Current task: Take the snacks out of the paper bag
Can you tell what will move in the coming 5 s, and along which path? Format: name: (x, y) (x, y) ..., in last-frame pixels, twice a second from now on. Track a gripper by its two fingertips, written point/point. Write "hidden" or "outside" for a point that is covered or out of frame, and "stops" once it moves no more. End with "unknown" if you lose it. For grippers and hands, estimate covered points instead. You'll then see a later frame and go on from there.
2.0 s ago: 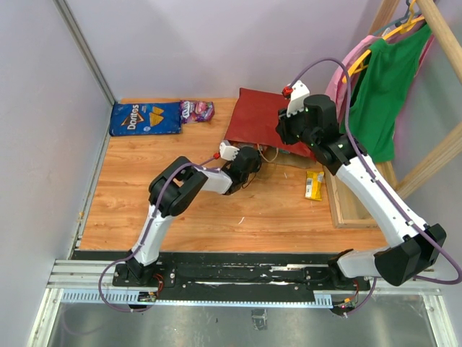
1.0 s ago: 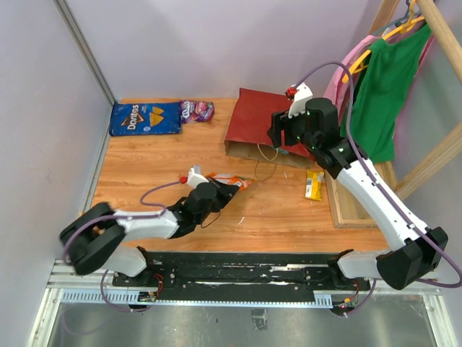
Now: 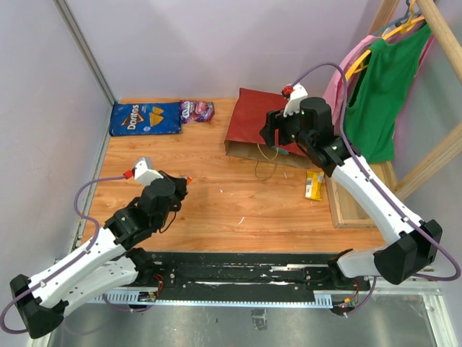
orange Fox's candy packet: (170, 188) (173, 189) (176, 189) (170, 190) (168, 187) (168, 184) (167, 172) (162, 171) (156, 175) stops
robot's left gripper: (184, 178)/(184, 178) (190, 178)/(190, 178) (185, 175)/(185, 175) (170, 148)/(187, 136) (174, 197)/(188, 189) (169, 195)/(177, 188) (155, 181)/(160, 173) (151, 181)/(153, 174) (137, 189)/(136, 182) (124, 197)/(123, 189) (120, 194)/(125, 173)
robot's right gripper: (260, 132)/(278, 126) (260, 133)/(277, 127) (257, 134)/(274, 127) (254, 135)/(272, 128) (252, 137)/(268, 129) (251, 142)/(267, 134) (252, 143)/(268, 135) (255, 145)/(271, 137) (256, 145)/(273, 137) (257, 146)/(274, 138) (254, 148)/(270, 140)

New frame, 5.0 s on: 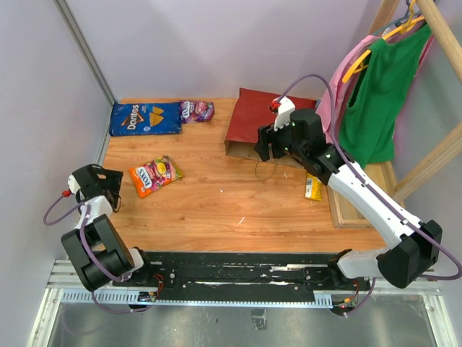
orange Fox's candy packet: (156, 176) (157, 177) (156, 177) (150, 169) (130, 162) (129, 158) (134, 155) (140, 153) stops
robot's left gripper: (118, 195)/(122, 174) (154, 165)/(171, 153) (160, 173)/(179, 168) (153, 165)/(170, 160) (130, 162)/(144, 153) (131, 157)/(144, 150) (141, 152)/(157, 150) (143, 138)/(167, 138) (228, 142)/(242, 164) (251, 144)/(258, 168) (240, 158)/(252, 180)
robot's right gripper: (254, 148)/(271, 139) (250, 150)/(267, 141) (251, 150)/(268, 141) (252, 150)/(269, 141) (254, 152)/(271, 142) (254, 152)/(271, 142) (251, 155)/(268, 145) (250, 156)/(270, 144) (304, 135)/(323, 141) (294, 151)/(310, 161) (268, 160)/(287, 153)

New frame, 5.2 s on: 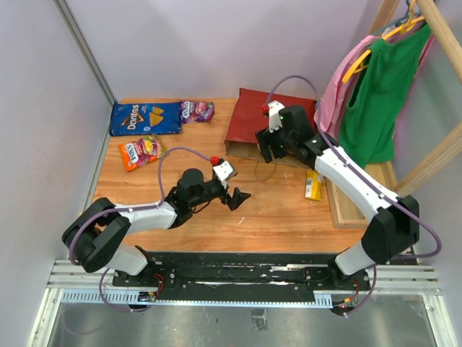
red paper bag: (271, 128) (271, 128) (264, 137) (258, 145) (254, 148) (252, 148) (251, 145) (254, 139) (256, 135) stops
teal snack packet: hidden hidden hidden (257, 166) (253, 165) (247, 163) (246, 161) (248, 156) (251, 152) (254, 155) (254, 157)
green Fox's candy packet: hidden hidden hidden (231, 140) (231, 138) (232, 133) (233, 132) (236, 129) (239, 126) (239, 129) (239, 132)
green snack packet: hidden hidden hidden (248, 154) (245, 153) (241, 150) (241, 148) (245, 142) (249, 139) (249, 143) (249, 146)
robot's left gripper: (238, 175)/(251, 194) (241, 175)/(255, 191) (233, 179)/(248, 191) (222, 178)/(237, 183) (229, 185)/(239, 181) (233, 175)/(243, 168) (212, 159)/(225, 150) (216, 150)/(230, 143) (226, 157)/(241, 151) (239, 168)/(251, 162) (241, 169)/(252, 163)
robot's right gripper: (262, 154)/(278, 145) (259, 152)/(265, 148) (258, 151)/(258, 150) (233, 136)/(233, 136) (221, 130)/(221, 130) (219, 112)/(219, 111) (234, 107)/(234, 107) (242, 107)/(243, 107) (252, 107)/(252, 107) (249, 118)/(250, 117) (246, 127)/(247, 127)

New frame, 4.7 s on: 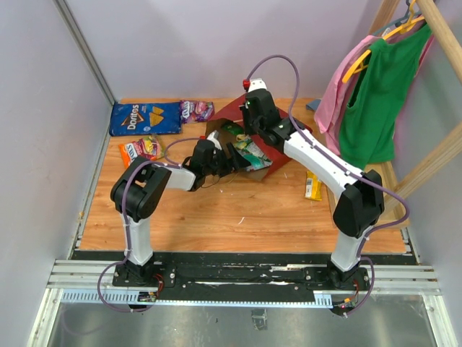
teal snack packet: (254, 156) (254, 158) (253, 159) (244, 159) (214, 157) (168, 155) (165, 160) (186, 158) (188, 152) stops
green snack packet: (249, 145) (249, 146) (250, 147) (252, 149) (255, 153) stops
robot's left gripper: (238, 169)/(250, 163) (244, 169)/(254, 163) (249, 163)/(254, 160) (236, 158)/(236, 158) (205, 156)/(205, 156) (162, 162)/(162, 162) (160, 165)/(160, 165) (182, 156)/(182, 156) (180, 149)/(180, 149) (160, 144)/(183, 141) (178, 150)/(184, 148)
robot's right gripper: (248, 123)/(248, 123) (246, 127)/(246, 127) (246, 128)/(247, 128) (251, 129)/(251, 129) (252, 129)/(252, 129) (251, 131)/(251, 131) (251, 134)/(252, 134) stops

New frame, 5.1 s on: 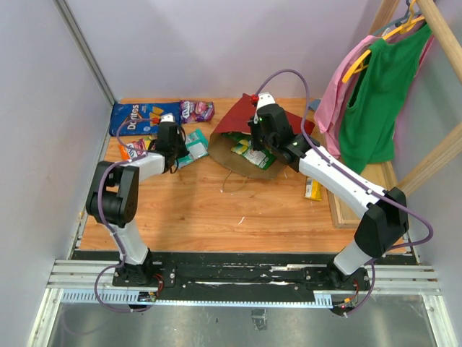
green Fox's candy packet: (240, 134) (240, 134) (240, 134) (240, 134) hidden hidden hidden hidden (247, 145) (242, 156) (222, 166)
robot's left gripper: (181, 149)/(185, 148) (173, 141)/(177, 139) (171, 141)/(176, 139) (196, 160)/(201, 159) (233, 168)/(242, 166) (246, 157)/(254, 152) (246, 151)/(253, 144) (250, 146)/(255, 140) (245, 145)/(245, 145) (238, 156)/(238, 156) (220, 163)/(220, 163)
robot's right gripper: (253, 137)/(253, 137) (256, 138)/(256, 137) (256, 138)/(257, 138) (255, 139)/(256, 139) (255, 142)/(256, 142) (259, 143)/(259, 143) stops

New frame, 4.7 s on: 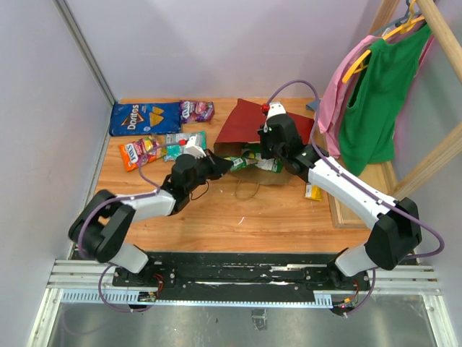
green Fox's candy packet: (238, 163) (208, 169) (184, 177) (160, 184) (145, 188) (140, 186) (133, 184) (127, 184) (130, 182) (136, 180) (135, 187)
robot's left gripper: (233, 161)/(233, 161) (202, 167)/(202, 167) (149, 175)/(149, 175) (143, 180)/(143, 180) (150, 180)/(150, 180) (142, 177)/(142, 177) (134, 175)/(134, 175) (127, 172)/(127, 172) (130, 172)/(130, 172) (137, 174)/(137, 174) (131, 174)/(125, 163)

